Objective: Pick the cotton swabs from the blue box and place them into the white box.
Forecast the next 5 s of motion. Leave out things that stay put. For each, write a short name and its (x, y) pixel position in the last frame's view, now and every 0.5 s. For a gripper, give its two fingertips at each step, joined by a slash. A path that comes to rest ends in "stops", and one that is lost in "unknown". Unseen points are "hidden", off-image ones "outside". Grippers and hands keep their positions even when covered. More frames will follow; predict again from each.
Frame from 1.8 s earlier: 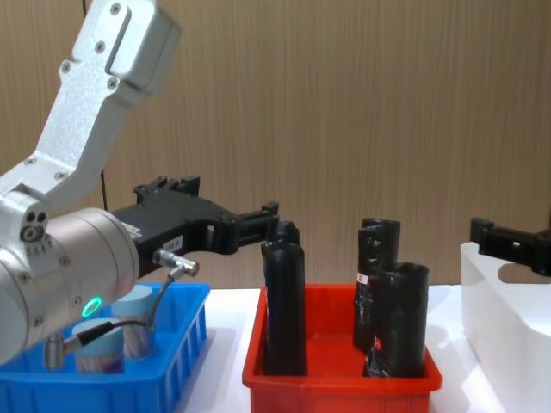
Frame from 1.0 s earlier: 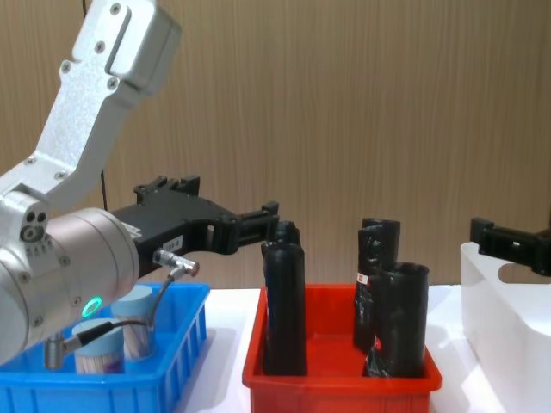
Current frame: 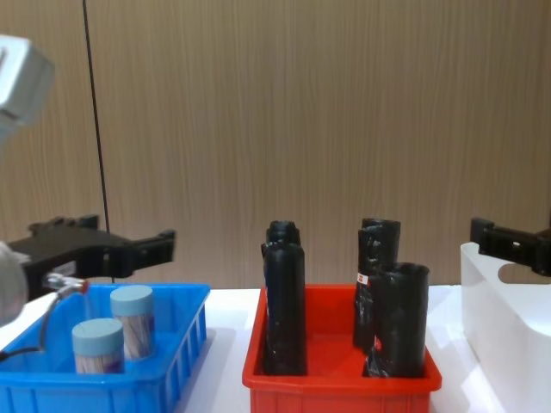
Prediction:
clear swab jar with light blue lid: (99, 356) (99, 356) (99, 356) (99, 356) (99, 356) (99, 356) (101, 355) (112, 322) (125, 282) (164, 247) (217, 239)
left gripper: (170, 246)/(91, 228) (116, 271)/(38, 262) (102, 307)/(26, 301) (112, 315)/(40, 310) (123, 324)/(53, 318) (132, 335)/(70, 329) (130, 341)/(89, 335) (139, 309)/(101, 303) (152, 268)/(112, 261) (189, 230)/(152, 225) (236, 217)/(202, 215)

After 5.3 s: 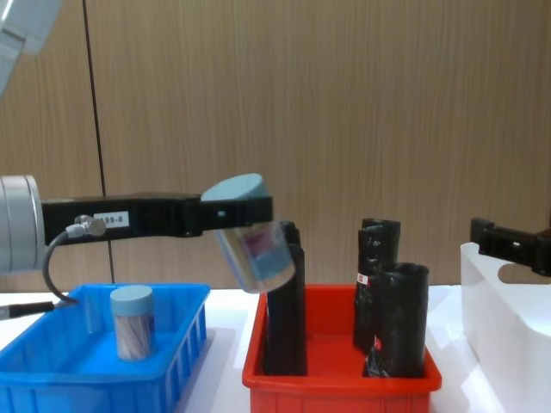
clear swab jar with light blue lid: (251, 233) (286, 254) (299, 267) (301, 269) (301, 269) (301, 269) (301, 269) (301, 269) (301, 269) (301, 269) (297, 271)
left gripper: (268, 209)/(235, 208) (303, 228)/(274, 225) (315, 240)/(287, 236) stops
right gripper: (476, 231)/(549, 219) (476, 231)/(549, 219) (474, 231)/(549, 219) (466, 238)/(539, 221) (452, 252)/(512, 228) (432, 269)/(481, 237) (394, 294)/(438, 255) (356, 319)/(394, 273) (323, 322)/(362, 274) (294, 314)/(336, 267) (280, 308)/(319, 268)

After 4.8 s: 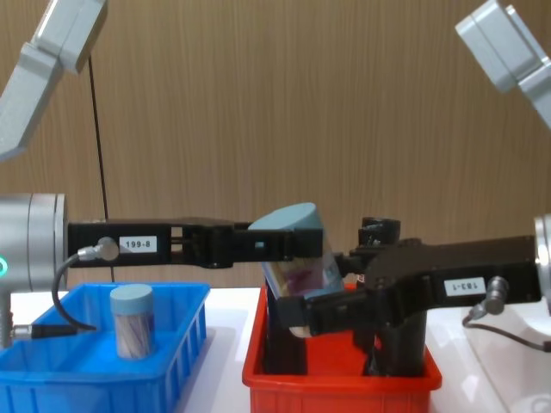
clear swab jar with light blue lid: (300, 269) (294, 273) (291, 274) (298, 271) (367, 265) (466, 231) (533, 211) hidden hidden hidden hidden
left gripper: (318, 243)/(290, 238) (318, 243)/(290, 238) (320, 244)/(286, 237) (323, 245)/(277, 235) (322, 245)/(275, 235) (322, 245)/(275, 235) (322, 245)/(275, 235) (322, 246)/(275, 235) (322, 246)/(275, 236) (324, 257)/(273, 241) (321, 263)/(263, 241)
right gripper: (282, 311)/(326, 267) (278, 305)/(310, 270) (276, 301)/(303, 272) (283, 299)/(310, 270) (353, 288)/(380, 264) (450, 253)/(479, 234) (519, 230)/(539, 216) outside outside (534, 256)/(549, 243) (504, 252)/(549, 239)

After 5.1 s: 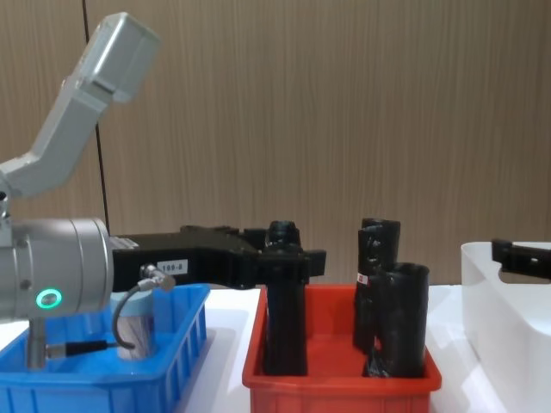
left gripper: (320, 263)/(261, 241) (309, 258)/(242, 231) (293, 244)/(221, 214) (278, 225)/(200, 195) (273, 220)/(193, 191) stops
right gripper: (497, 251)/(549, 237) (480, 235)/(549, 222) (476, 232)/(549, 219) (476, 231)/(549, 219) (473, 234)/(549, 221) (459, 246)/(533, 233) (430, 269)/(497, 255) (398, 284)/(459, 269) (374, 286)/(424, 271) (371, 284)/(402, 273) (371, 269)/(397, 260)

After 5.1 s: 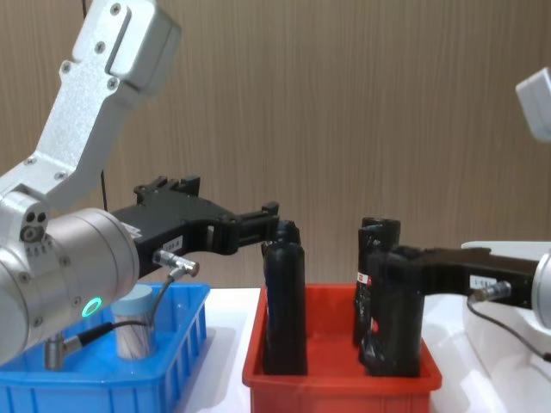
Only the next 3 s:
black garbage bag roll: (395, 316) (413, 250) (483, 180) (535, 180) (549, 225) (549, 259) (549, 294)
right gripper: (371, 266)/(397, 256) (399, 183)/(422, 174) (471, 112)/(494, 105) (531, 114)/(546, 107) (549, 154)/(549, 148) (547, 177)/(549, 169) (545, 200)/(549, 190)

